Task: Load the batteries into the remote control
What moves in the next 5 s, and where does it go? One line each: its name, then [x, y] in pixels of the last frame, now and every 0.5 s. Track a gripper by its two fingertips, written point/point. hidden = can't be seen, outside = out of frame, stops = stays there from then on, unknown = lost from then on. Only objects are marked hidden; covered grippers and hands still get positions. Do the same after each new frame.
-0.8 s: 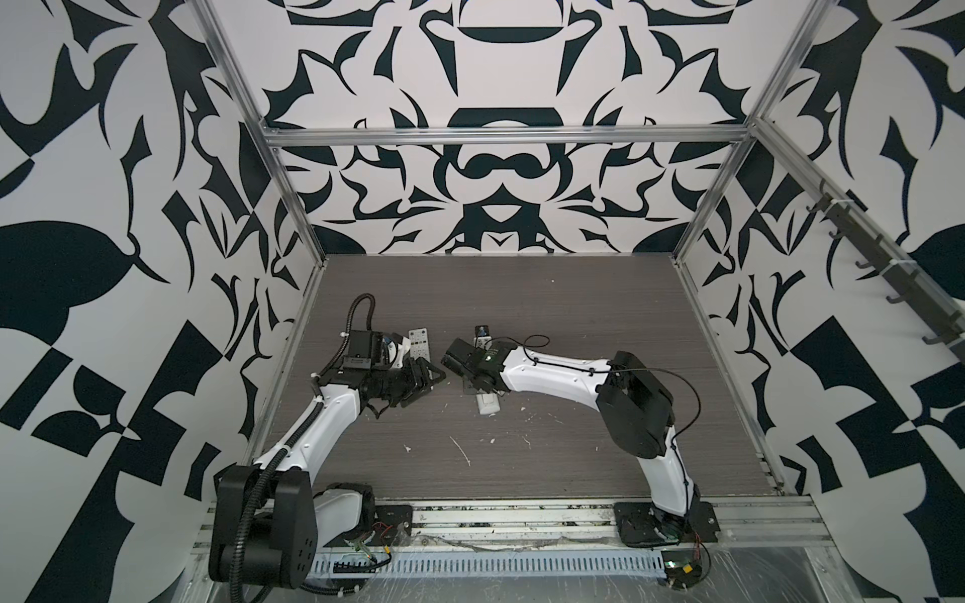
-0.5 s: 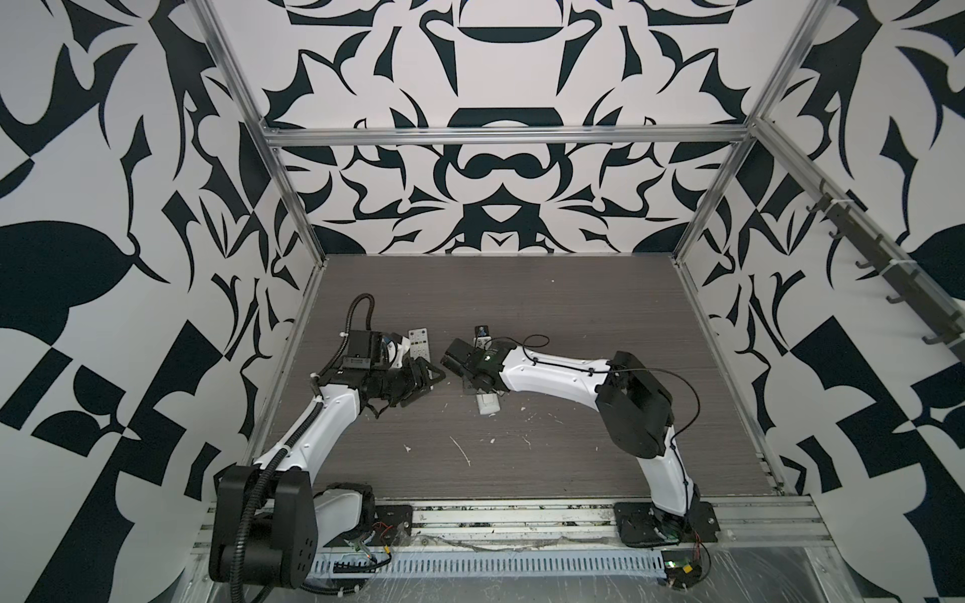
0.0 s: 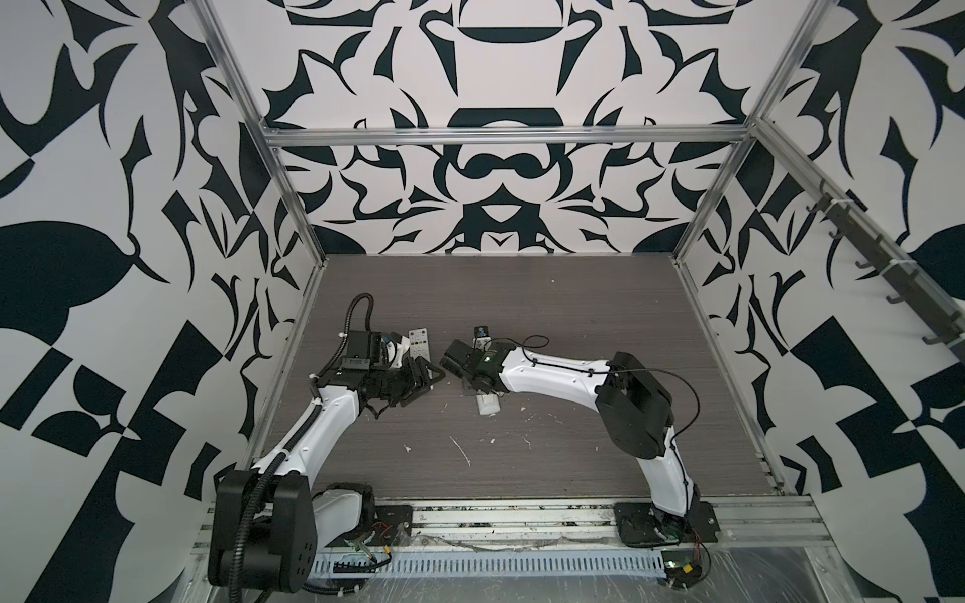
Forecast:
white remote control: [484, 383] [484, 383] [484, 383] [484, 383] [484, 383] [484, 383] [484, 383] [487, 385] [478, 321] [467, 302] [466, 298]
robot's left gripper: [430, 387]/[444, 375] [429, 390]/[444, 377] [430, 390]/[444, 377] [430, 389]/[444, 376] [430, 389]/[444, 376] [429, 388]/[443, 375] [427, 385]/[440, 371] [427, 382]/[440, 369] [434, 344]/[445, 329] [467, 308]/[473, 298] [480, 297]/[483, 291]
robot's right gripper: [481, 379]/[489, 379] [477, 382]/[493, 380] [477, 378]/[495, 377] [487, 384]/[503, 384] [485, 384]/[501, 385] [479, 381]/[505, 382] [471, 385]/[507, 384] [478, 395]/[495, 393] [462, 355]/[476, 355] [462, 322]/[467, 324] [464, 315]/[465, 319]

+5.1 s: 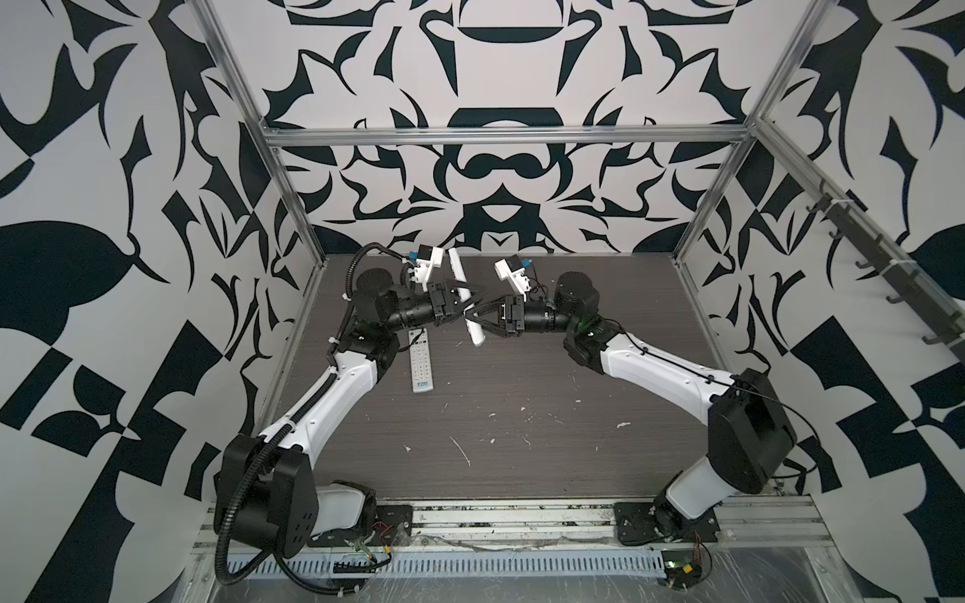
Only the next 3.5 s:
white remote control: [466, 297] [466, 303] [484, 350] [488, 360] stops
robot's left gripper: [481, 296]/[485, 290] [470, 306]/[482, 296] [479, 352]/[497, 347] [473, 360]/[507, 353] [431, 342]/[471, 333] [340, 376]/[379, 362] [339, 354]/[376, 343] [342, 346]/[379, 336]
robot's right gripper: [466, 316]/[467, 319] [527, 322]/[556, 322] [583, 343]/[625, 342] [601, 342]/[647, 344] [634, 355]/[681, 365] [637, 362]/[680, 369] [624, 348]/[663, 354] [617, 349]/[655, 353]

